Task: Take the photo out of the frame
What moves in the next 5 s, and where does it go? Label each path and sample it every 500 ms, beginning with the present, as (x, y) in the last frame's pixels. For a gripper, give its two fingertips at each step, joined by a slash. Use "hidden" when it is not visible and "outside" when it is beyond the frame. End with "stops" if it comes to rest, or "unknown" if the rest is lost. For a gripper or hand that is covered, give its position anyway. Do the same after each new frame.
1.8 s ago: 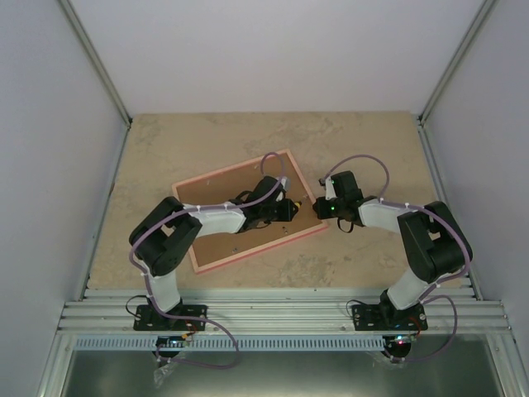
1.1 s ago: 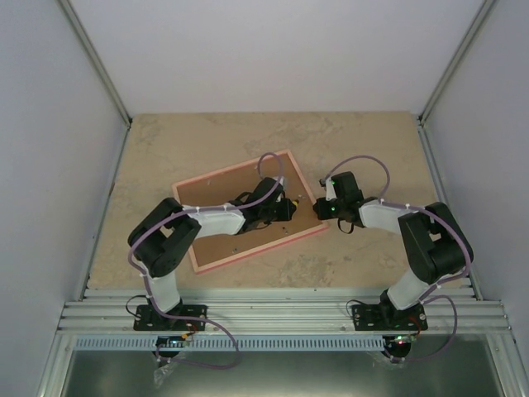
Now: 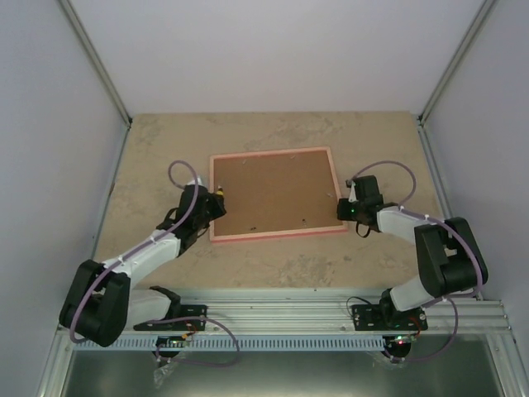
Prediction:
yellow screwdriver: (220, 192) hidden (193, 206) (197, 203) (203, 199) (202, 195) stops
robot's left gripper: (217, 199)/(222, 197) (190, 199)/(194, 197) (187, 196)/(191, 193) (184, 203)/(197, 194) (176, 198)/(196, 181) (183, 207)/(202, 189) (199, 228)/(217, 216) (207, 232)/(217, 227) (218, 229)/(222, 227) (220, 224)/(227, 222) (222, 222)/(225, 221)
robot's right gripper: (339, 207)/(343, 208) (340, 208)/(345, 208) (338, 205)/(345, 206) (336, 205)/(345, 206) (329, 204)/(340, 204) (315, 212)/(327, 210) (296, 227)/(310, 220) (289, 234)/(305, 222) (286, 237)/(302, 223) (285, 239)/(300, 224) (282, 242)/(296, 226)

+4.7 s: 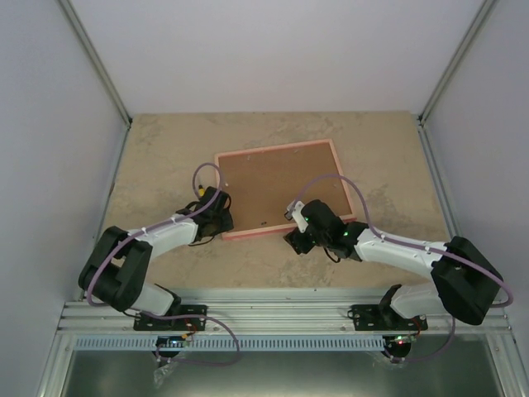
pink picture frame: (282, 187) (279, 189) (276, 189) (276, 189) (279, 186) (283, 179) (275, 168) (269, 153) (287, 162) (286, 183) (277, 198)
brown backing board: (282, 187) (279, 188) (276, 189) (276, 189) (279, 186) (283, 179) (276, 168) (264, 152) hidden hidden hidden
sunset photo: hidden hidden hidden hidden hidden hidden hidden hidden (284, 164) (283, 184) (276, 199)
white mat border: hidden hidden hidden hidden hidden hidden hidden hidden (284, 163) (283, 183) (276, 199)
robot's left gripper: (221, 222)/(226, 221) (219, 224)/(223, 223) (215, 224)/(219, 223) (215, 224)/(219, 223) (217, 221)/(221, 220) (212, 202)/(222, 198) (182, 185)/(197, 176) (196, 193)/(211, 184) (200, 194)/(215, 185) (206, 198)/(221, 189) (208, 200)/(223, 191)
robot's right gripper: (284, 238)/(299, 223) (276, 248)/(291, 227) (279, 248)/(290, 225) (274, 231)/(279, 214) (274, 219)/(276, 209) (279, 209)/(280, 204) (283, 200)/(286, 195) (293, 186)/(300, 182) (306, 171)/(311, 168) (315, 175)/(318, 176) (316, 191)/(318, 194)

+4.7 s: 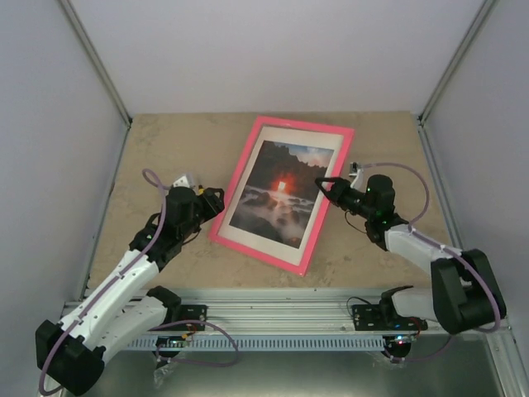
pink picture frame: (281, 193) (272, 202) (264, 210) (258, 213) (258, 214) (259, 214) (259, 214) (260, 214) (261, 210) (261, 207) (271, 201)
sunset photo: (280, 194) (273, 203) (265, 211) (259, 215) stops
white mat border: (280, 194) (273, 203) (265, 211) (259, 215) stops
robot's left gripper: (207, 200)/(222, 191) (209, 201)/(224, 192) (211, 203)/(226, 195) (206, 205)/(221, 197) (202, 206)/(217, 198) (201, 214)/(217, 206) (200, 223)/(219, 216) (202, 228)/(217, 223) (208, 227)/(214, 225) (204, 225)/(210, 224) (218, 216)/(224, 213)
robot's right gripper: (317, 181)/(319, 183) (310, 196)/(313, 200) (301, 201)/(304, 204) (293, 202)/(296, 205) (295, 195)/(305, 198) (305, 205)/(318, 206) (300, 219)/(314, 216) (303, 219)/(314, 218) (304, 216)/(310, 216) (302, 213)/(309, 212) (319, 198)/(325, 197)

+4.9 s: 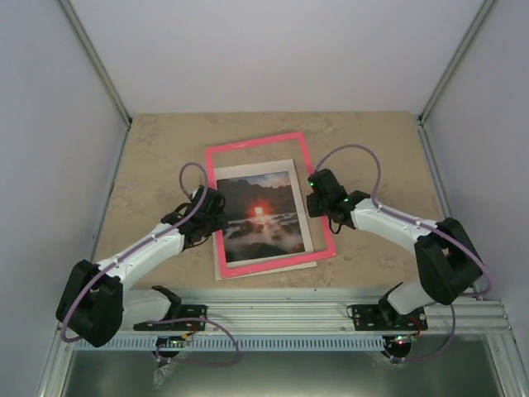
pink picture frame: (268, 203) (296, 193) (324, 182) (343, 175) (345, 174) (345, 174) (345, 174) (355, 175) (365, 176) stops
robot's left gripper: (213, 218)/(219, 216) (264, 195)/(264, 194) (280, 193)/(288, 190) (263, 198)/(275, 195) (240, 209)/(253, 204) (228, 216)/(242, 211) (226, 221)/(240, 216) (227, 221)/(241, 216) (227, 219)/(241, 214) (212, 228)/(228, 221) (207, 239)/(224, 231)
robot's right gripper: (314, 200)/(321, 199) (367, 195)/(373, 196) (385, 189)/(392, 190) (385, 179)/(391, 179) (384, 186)/(402, 186) (316, 178)/(336, 174) (289, 184)/(305, 181) (301, 189)/(310, 187) (319, 204)/(330, 203) (287, 229)/(307, 217) (266, 274)/(282, 248)

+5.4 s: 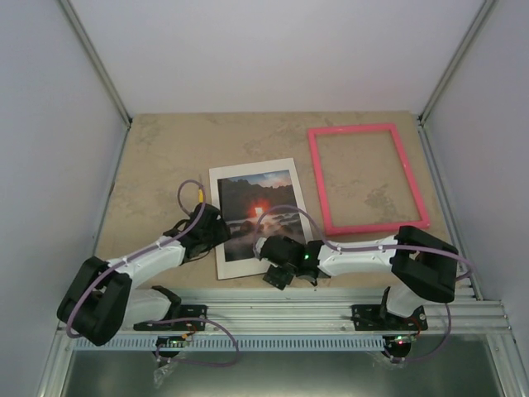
sunset photo: (260, 216) (264, 204) (264, 200) (264, 196) stops
white mat border: (260, 216) (263, 203) (262, 199) (262, 195) (262, 195) (262, 195) (263, 194) (263, 194) (264, 193) (264, 191) (266, 189)
robot's left gripper: (213, 236)/(229, 229) (217, 229)/(233, 221) (217, 228)/(233, 220) (217, 225)/(234, 217) (219, 234)/(235, 226) (222, 236)/(237, 227) (223, 234)/(237, 225) (222, 236)/(237, 227) (226, 231)/(240, 223) (230, 231)/(241, 224) (239, 227)/(247, 221)
robot's right gripper: (268, 276)/(282, 249) (272, 260)/(287, 234) (273, 250)/(290, 225) (272, 248)/(290, 224) (273, 245)/(292, 221) (272, 241)/(292, 218) (271, 240)/(292, 217) (272, 240)/(293, 217) (274, 240)/(295, 217) stops

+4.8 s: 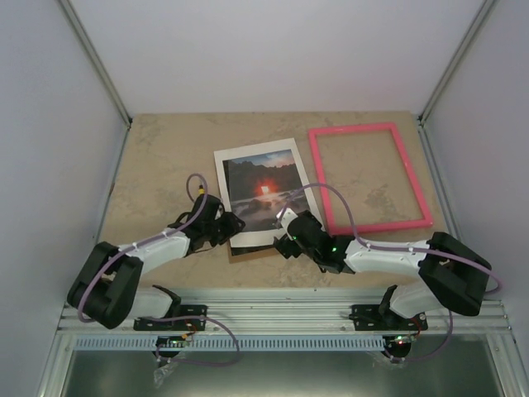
white mat border: (264, 190) (269, 185) (269, 182) (258, 177) (245, 168) (241, 168) (242, 169) (242, 172) stops
robot's left gripper: (236, 230)/(244, 224) (244, 216)/(251, 211) (243, 212)/(246, 210) (235, 203)/(235, 203) (225, 192)/(226, 192) (214, 196)/(219, 194) (218, 200)/(220, 199) (210, 206)/(219, 201) (203, 206)/(216, 198) (216, 217)/(231, 211) (222, 219)/(236, 213)
robot's right gripper: (275, 237)/(297, 215) (278, 235)/(300, 214) (280, 232)/(304, 211) (282, 231)/(306, 211) (291, 222)/(317, 207) (296, 220)/(321, 210) (297, 214)/(323, 207) (296, 215)/(320, 209) (293, 216)/(317, 210) (290, 211)/(314, 205) (291, 209)/(313, 206)

